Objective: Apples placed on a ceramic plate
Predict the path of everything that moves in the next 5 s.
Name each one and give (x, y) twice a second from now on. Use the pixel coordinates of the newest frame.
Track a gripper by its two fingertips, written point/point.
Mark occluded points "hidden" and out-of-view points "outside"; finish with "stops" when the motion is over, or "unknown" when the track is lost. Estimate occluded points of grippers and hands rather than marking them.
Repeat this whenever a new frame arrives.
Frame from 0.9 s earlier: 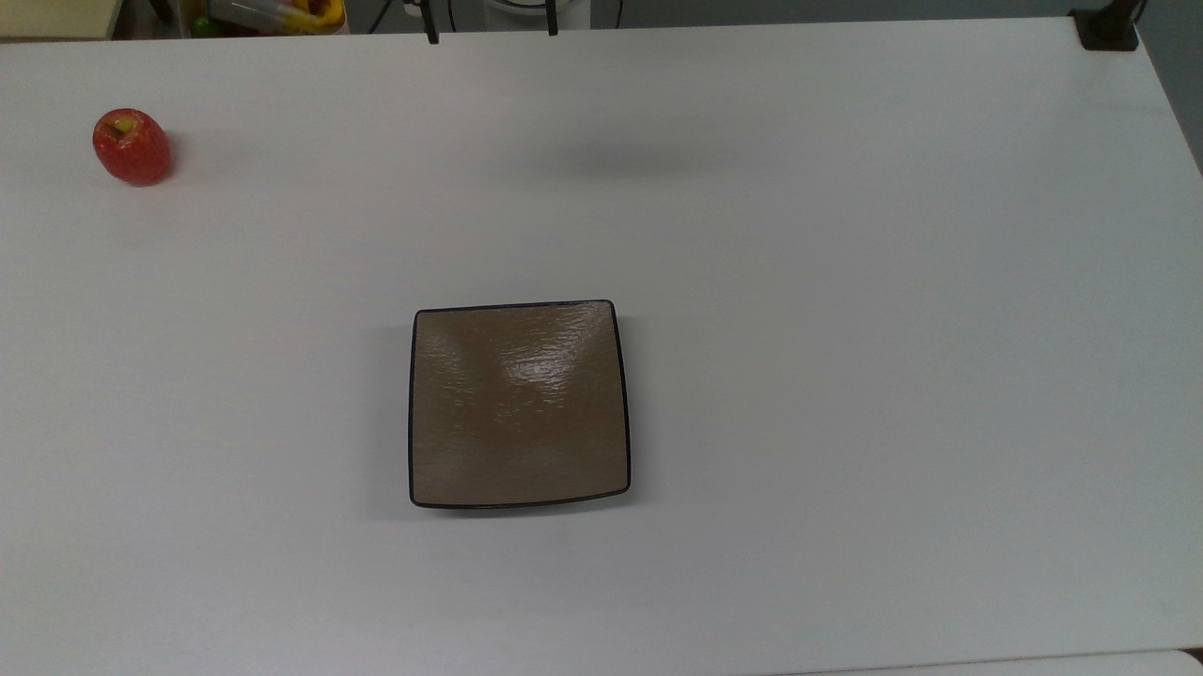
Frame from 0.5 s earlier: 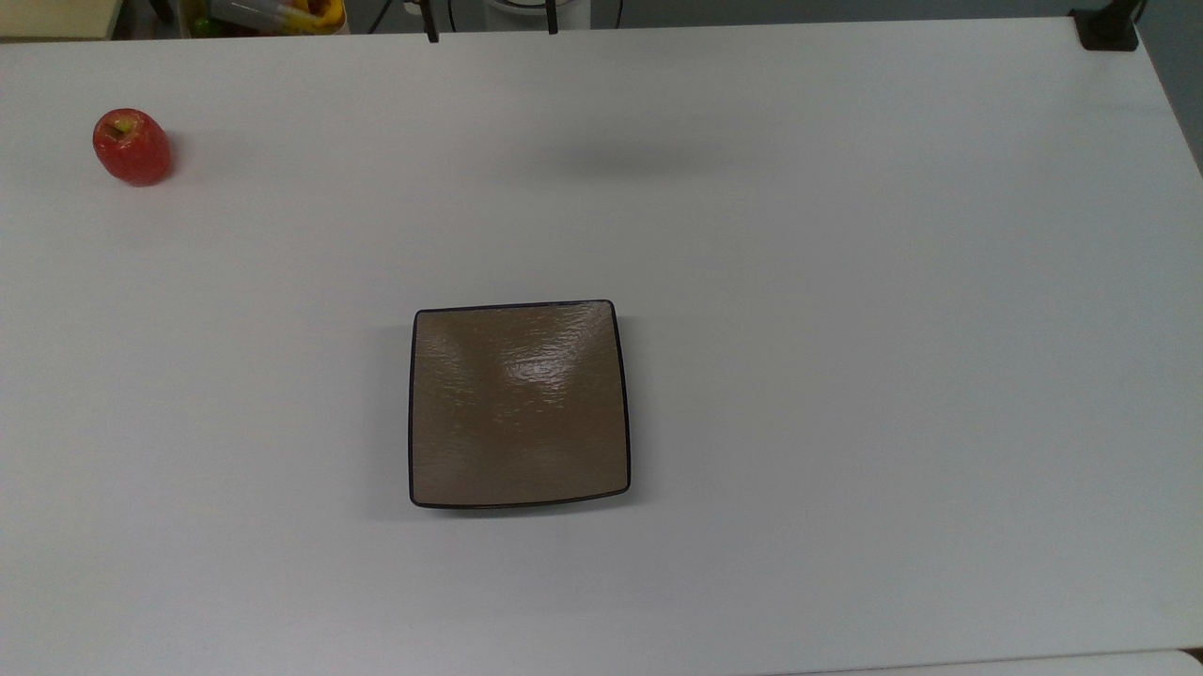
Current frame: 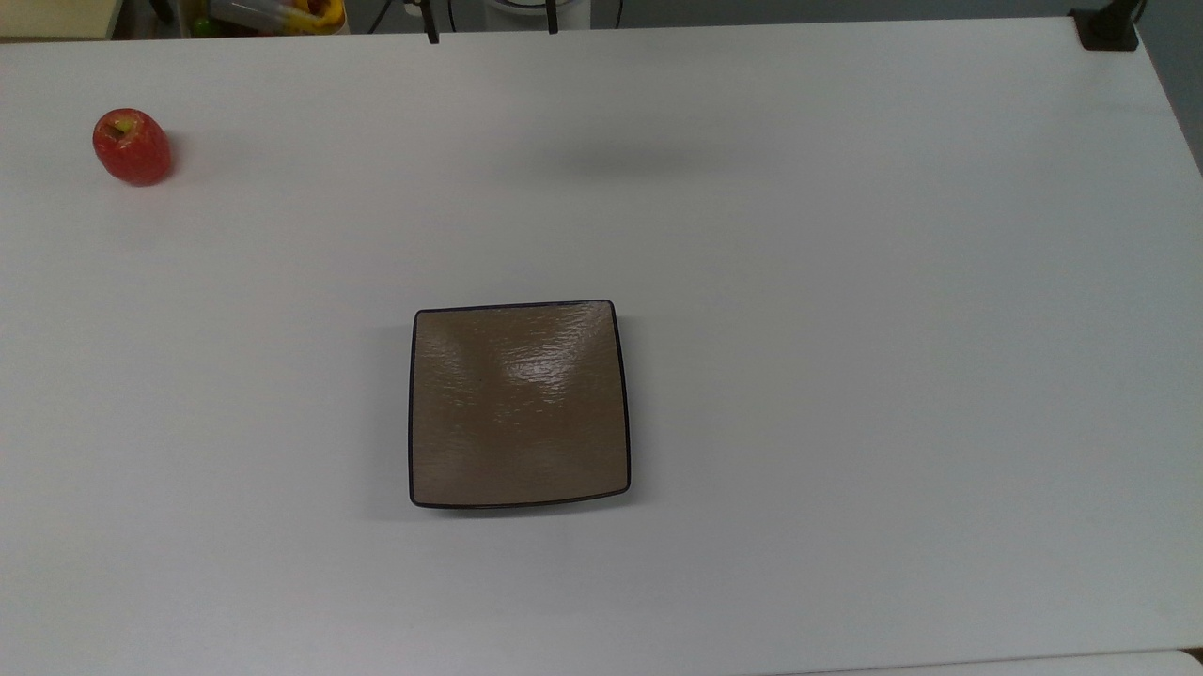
gripper: (435, 38)/(543, 29) (422, 40)/(518, 2) (425, 28)/outside (344, 21)/outside (166, 29)/outside (62, 68)/(160, 41) (72, 125)/(156, 95) (93, 154)/(169, 122) (97, 166)/(169, 133) (103, 167)/(171, 132) (109, 164)/(165, 135)

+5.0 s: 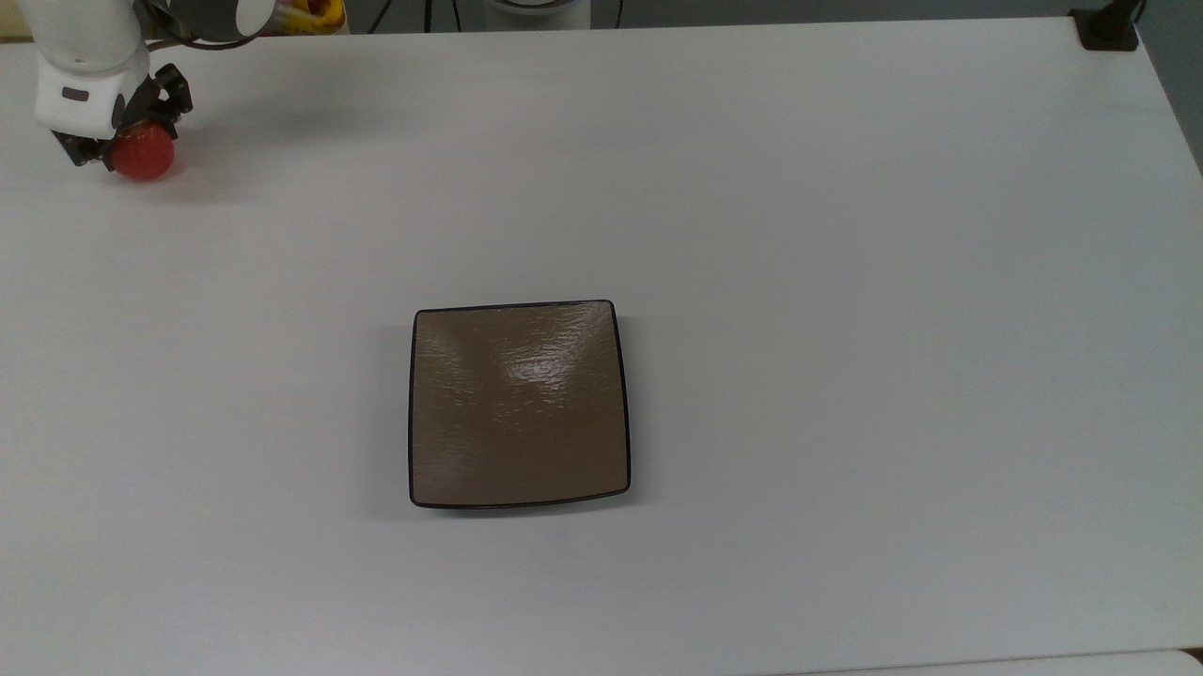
red apple: (139, 145) (135, 136) (135, 70) (193, 0) (333, 8) (404, 119) (448, 264) (493, 366) (509, 395) (514, 407) (514, 411)
gripper: (109, 164)/(165, 135) (105, 160)/(161, 132) (99, 94)/(164, 63) (156, 9)/outside outside (358, 105)/(441, 87) (405, 286)/(483, 271) (459, 385)/(531, 371) (472, 409)/(542, 396) (464, 408)/(550, 391) (441, 309)/(539, 291)

